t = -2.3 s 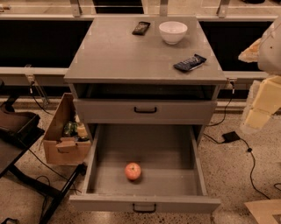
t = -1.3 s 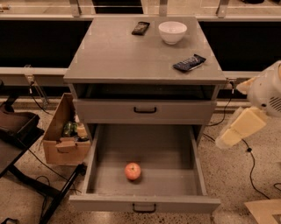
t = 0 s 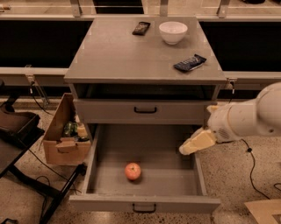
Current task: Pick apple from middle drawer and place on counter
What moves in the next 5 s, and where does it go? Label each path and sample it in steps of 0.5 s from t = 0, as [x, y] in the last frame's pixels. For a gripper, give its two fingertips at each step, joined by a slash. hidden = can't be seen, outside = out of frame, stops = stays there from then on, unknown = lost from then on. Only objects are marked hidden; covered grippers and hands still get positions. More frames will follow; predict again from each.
robot gripper: [181, 151]/[208, 108] [172, 164]/[197, 122] [166, 172]/[188, 131] [160, 176]/[182, 135] [158, 176]/[176, 136] [152, 183]/[166, 145] [146, 189]/[155, 154] [141, 188]/[149, 154] [134, 186]/[141, 152] [131, 185]/[136, 157] [128, 183]/[131, 162]

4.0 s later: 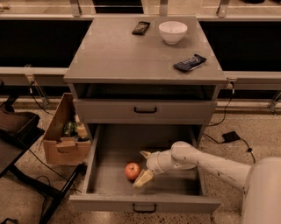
red apple: [133, 171] [132, 172] [131, 173] [131, 172] [131, 168] [133, 155] [143, 112] [138, 73] [132, 52] [134, 48] [134, 48]
robot gripper: [134, 186]/[141, 152] [131, 185]/[136, 157] [128, 183]/[131, 162] [125, 182]/[128, 164] [124, 179]/[129, 159] [125, 166]/[132, 144] [131, 120]/[141, 101] [125, 78]/[136, 63] [120, 55]/[130, 43] [123, 52]/[132, 41] [124, 51]/[132, 41]

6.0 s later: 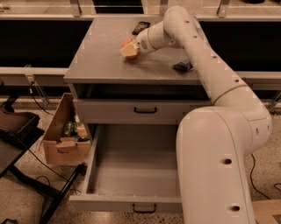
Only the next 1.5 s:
robot gripper: [121, 53]/[129, 42] [118, 54]/[130, 41] [116, 56]/[130, 40] [114, 58]/[131, 39]

